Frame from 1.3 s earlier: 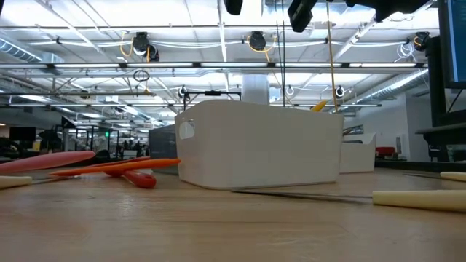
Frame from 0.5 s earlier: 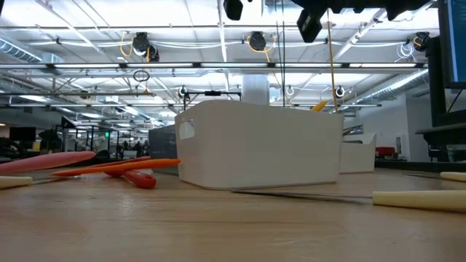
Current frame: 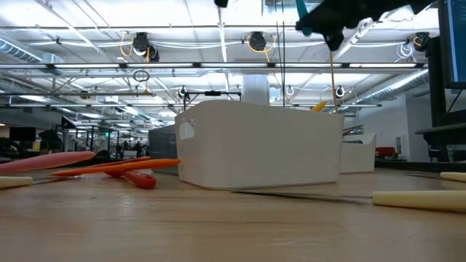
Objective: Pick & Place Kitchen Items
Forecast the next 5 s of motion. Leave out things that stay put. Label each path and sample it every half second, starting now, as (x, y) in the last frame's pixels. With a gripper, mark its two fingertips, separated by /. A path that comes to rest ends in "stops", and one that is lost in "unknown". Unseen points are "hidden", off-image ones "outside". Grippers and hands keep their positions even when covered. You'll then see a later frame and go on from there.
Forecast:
teal utensil: (301, 7) (298, 25) (295, 44) (291, 62) (287, 104) (291, 123) hidden hidden hidden hidden hidden
robot's left gripper: outside outside outside outside outside outside (230, 1)/outside outside outside (208, 14)/outside (198, 50)/(227, 19)
robot's right gripper: (295, 25)/(295, 27) (318, 69)/(318, 68) (322, 67)/(321, 66) (309, 56)/(308, 54) (300, 81)/(298, 79) (298, 95)/(292, 87) (285, 77)/(280, 67) (299, 41)/(297, 34) (324, 8)/(325, 3) outside outside

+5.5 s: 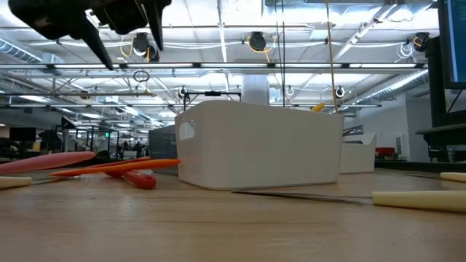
pink spatula: (35, 162) (35, 162) (35, 162) (35, 162) (35, 162) (35, 162) (35, 162) (35, 162) (42, 164) (52, 153) (76, 105)
robot's left gripper: (114, 68)/(161, 48) (97, 60)/(151, 42) (87, 78)/(137, 65) (51, 99)/(121, 93) (57, 122)/(93, 107) (41, 125)/(18, 110) (36, 149)/outside (56, 167)/(3, 171) (71, 184)/(47, 188) (95, 178)/(91, 179) (120, 122)/(116, 122)

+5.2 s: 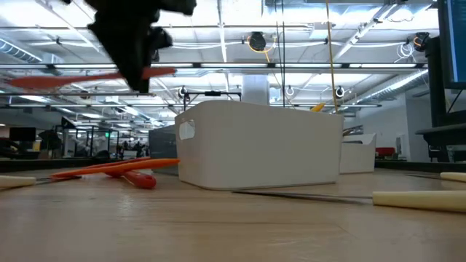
pink spatula: (90, 77) (196, 40) (262, 51) (272, 85) (272, 103) (271, 107) (280, 131) (282, 137) stops
robot's left gripper: (140, 92)/(137, 92) (262, 8)/(263, 5) (305, 31)/(308, 29) (306, 66)/(309, 64) (300, 80)/(304, 78) (298, 87)/(305, 85) (293, 89)/(310, 82) (277, 38)/(295, 20) (231, 22)/(245, 10) (149, 77)/(162, 78) (123, 110)/(138, 112)

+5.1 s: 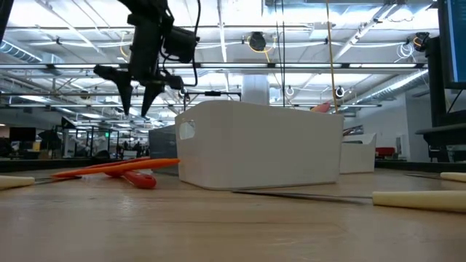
red spoon: (119, 164) (119, 164) (119, 164) (119, 164) (119, 164) (119, 164) (114, 163) (109, 145) (146, 92) (214, 23) hidden
robot's left gripper: (124, 114)/(138, 117) (120, 134)/(136, 136) (97, 141)/(114, 145) (95, 154)/(111, 157) (93, 156)/(110, 159) (93, 171)/(109, 175) (95, 172)/(96, 173) (92, 151)/(94, 151) (162, 94)/(163, 94) (224, 20)/(224, 19) outside

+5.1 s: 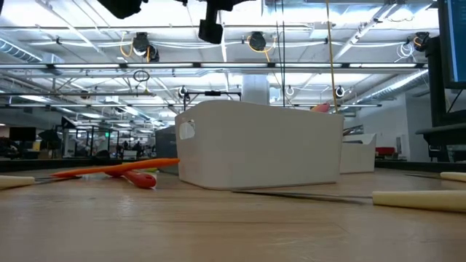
red spoon: hidden hidden hidden hidden hidden hidden hidden (293, 16) (278, 44) (266, 93) (268, 96)
robot's left gripper: outside outside outside outside outside outside outside (252, 3)/outside (206, 27)/(220, 3) (202, 28)/(216, 4) (198, 30)/(211, 6)
robot's right gripper: outside outside outside outside outside outside (300, 4)/(299, 6) (317, 43)/(317, 42) (310, 65)/(309, 62) (297, 78)/(295, 75) (294, 74)/(291, 68)

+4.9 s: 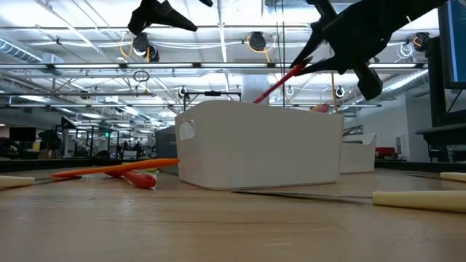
red spoon: (265, 95) (280, 102) hidden hidden hidden hidden hidden hidden hidden hidden hidden
robot's left gripper: (198, 29)/(212, 5) (198, 30)/(212, 6) (199, 29)/(212, 4) (197, 24)/outside (185, 36)/(204, 5) (112, 97)/(121, 85) (104, 149)/(96, 157) (116, 148)/(108, 158) (122, 158)/(111, 167) (112, 175)/(98, 183) (118, 172)/(106, 181)
robot's right gripper: (294, 73)/(291, 68) (289, 74)/(283, 61) (296, 69)/(288, 50) (308, 42)/(304, 24) (325, 18)/(327, 5) (336, 15)/(339, 4) stops

